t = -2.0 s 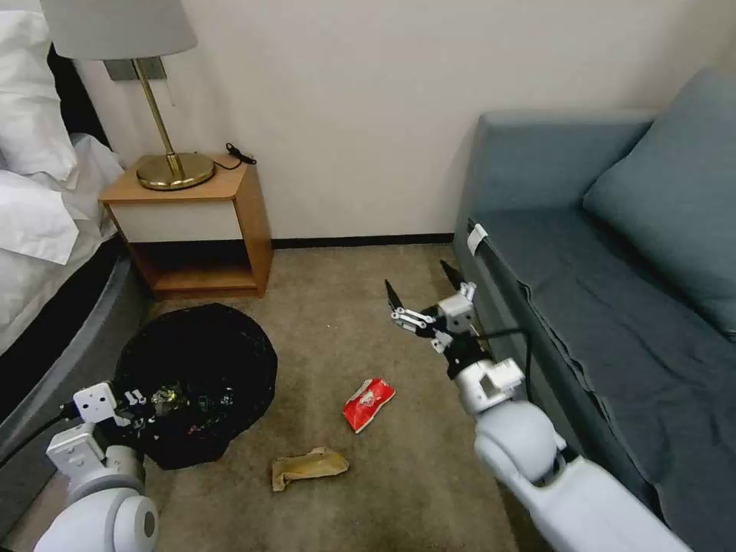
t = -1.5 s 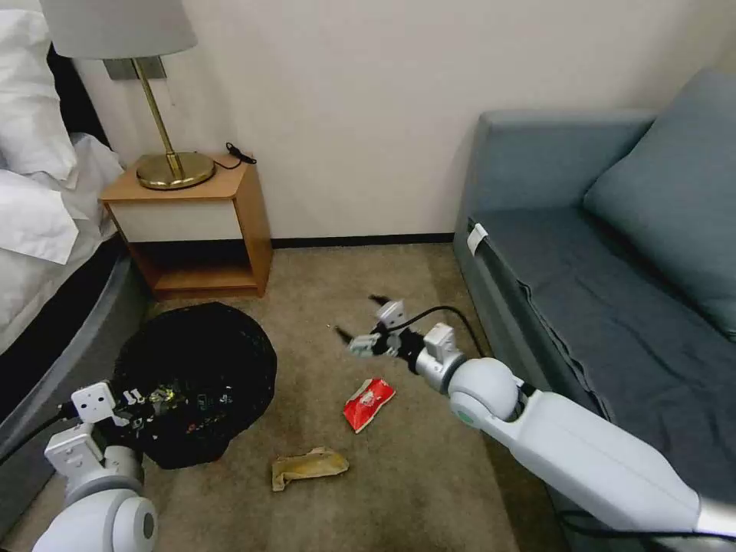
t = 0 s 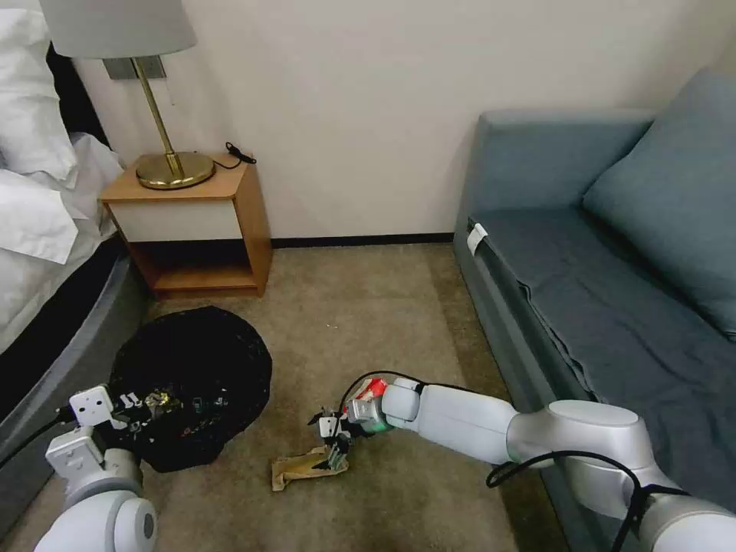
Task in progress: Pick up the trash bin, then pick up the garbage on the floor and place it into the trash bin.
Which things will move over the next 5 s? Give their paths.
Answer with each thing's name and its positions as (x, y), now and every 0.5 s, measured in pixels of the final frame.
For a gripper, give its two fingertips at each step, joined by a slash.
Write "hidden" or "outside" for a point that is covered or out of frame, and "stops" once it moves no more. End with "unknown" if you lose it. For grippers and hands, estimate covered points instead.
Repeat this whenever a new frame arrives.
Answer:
crumpled brown paper: (308, 467) (308, 467) (308, 466) (308, 454) (306, 425) (336, 353) (294, 305) (239, 336) (184, 368) (198, 355) (214, 392)
robot's right gripper: (311, 423)/(315, 466) (315, 442)/(319, 479) (316, 459)/(317, 475) (317, 466)/(317, 466) (317, 428)/(317, 428) (350, 360)/(350, 360) (308, 315)/(308, 315) (234, 339)/(234, 339) (205, 378)/(205, 378) (217, 360)/(209, 376) (227, 334)/(203, 377)

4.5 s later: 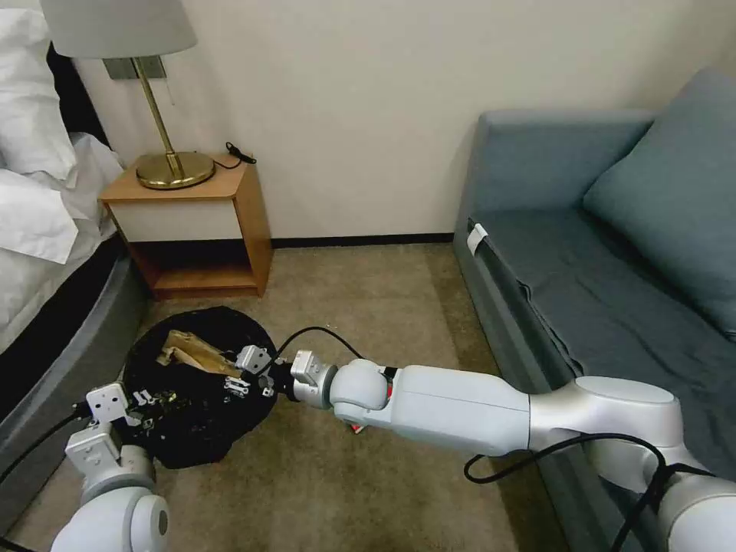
crumpled brown paper: (198, 355) (214, 392) (213, 389) stops
robot's left gripper: (133, 382)/(135, 382) (133, 382)/(135, 382) (128, 381)/(130, 380) (124, 376)/(125, 376) (119, 377)/(121, 376) stops
robot's right gripper: (217, 360)/(209, 376) (227, 334)/(203, 377) (302, 269)/(279, 313) (334, 323)/(332, 366) (351, 365)/(366, 400) (352, 378)/(367, 410) (350, 385)/(365, 417) (351, 381)/(363, 414) (360, 371)/(369, 404) (363, 378)/(372, 411) (364, 387)/(370, 408)

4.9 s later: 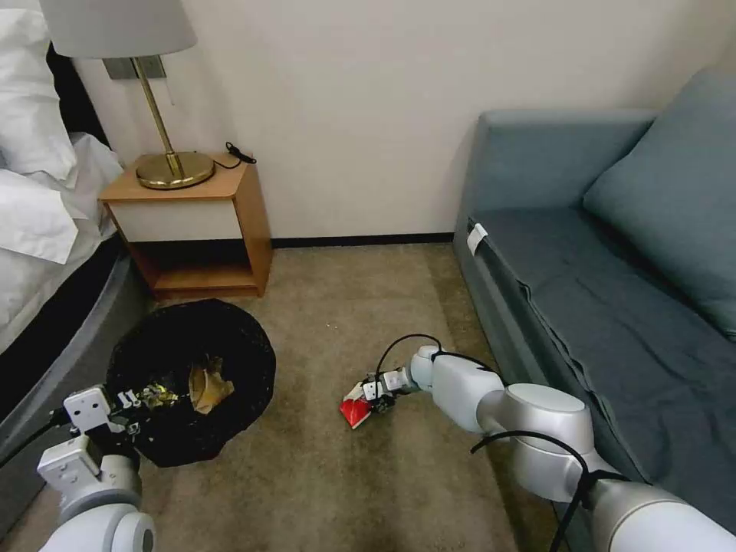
trash bin with black liner: (191, 383) (192, 383) (194, 382) (194, 382) (194, 383) (194, 386) (194, 388) (196, 391) (199, 394) (207, 397) (213, 395)
crumpled brown paper: (209, 388) (210, 386) (211, 386) (212, 386) (211, 387) (210, 389) (209, 391) (211, 394) (213, 397) (218, 401) (228, 399)
red and white wrapper: (365, 401) (363, 397) (366, 395) (369, 394) (368, 389) (363, 377) (359, 365) (358, 347) (359, 328) (304, 311) (243, 336)
robot's left gripper: (119, 380)/(121, 379) (119, 380)/(121, 380) (121, 379)/(123, 378) (123, 379)/(125, 379) (120, 379)/(122, 379) (120, 381)/(122, 380) (123, 384)/(125, 383) (127, 385)/(129, 385) (130, 391)/(132, 390) (139, 393)/(141, 393) (146, 389)/(148, 388)
robot's right gripper: (364, 385)/(370, 409) (363, 387)/(367, 404) (361, 381)/(365, 399) (366, 384)/(367, 389) (368, 384)/(368, 384) (362, 372)/(362, 372) (357, 362)/(357, 362) (380, 346)/(380, 346) (365, 323)/(365, 323) (327, 303)/(327, 304) (258, 326)/(258, 326)

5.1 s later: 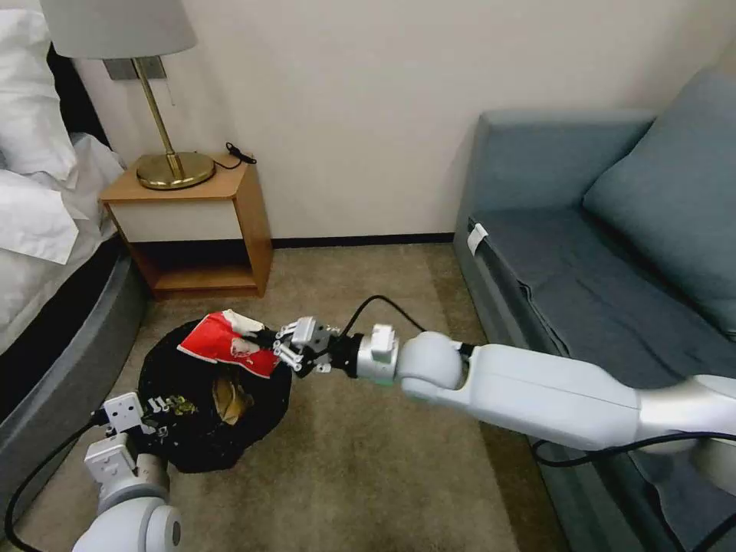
trash bin with black liner: (214, 394) (215, 392) (216, 389) (220, 390) (223, 400) (230, 418) (234, 427) stops
crumpled brown paper: (230, 398) (231, 397) (232, 394) (236, 396) (244, 402) (256, 418) (261, 427) stops
red and white wrapper: (230, 343) (213, 360) (201, 369) (214, 393) (222, 417) (233, 441) (238, 450) stops
robot's left gripper: (148, 388)/(149, 387) (150, 386)/(152, 386) (150, 384)/(152, 383) (152, 383)/(154, 382) (156, 394)/(158, 394) (170, 419)/(171, 418) (181, 442)/(182, 441) (175, 439)/(181, 434) (156, 390)/(195, 373) (178, 356)/(232, 352) (199, 347)/(254, 349)
robot's right gripper: (251, 335)/(251, 335) (229, 355)/(229, 355) (214, 364)/(214, 364) (219, 350)/(216, 360) (232, 318)/(218, 360) (286, 281)/(264, 332) (321, 268)/(295, 317) (344, 267)/(316, 314) (368, 256)/(333, 296) (456, 227)/(403, 249) (557, 253)/(492, 253)

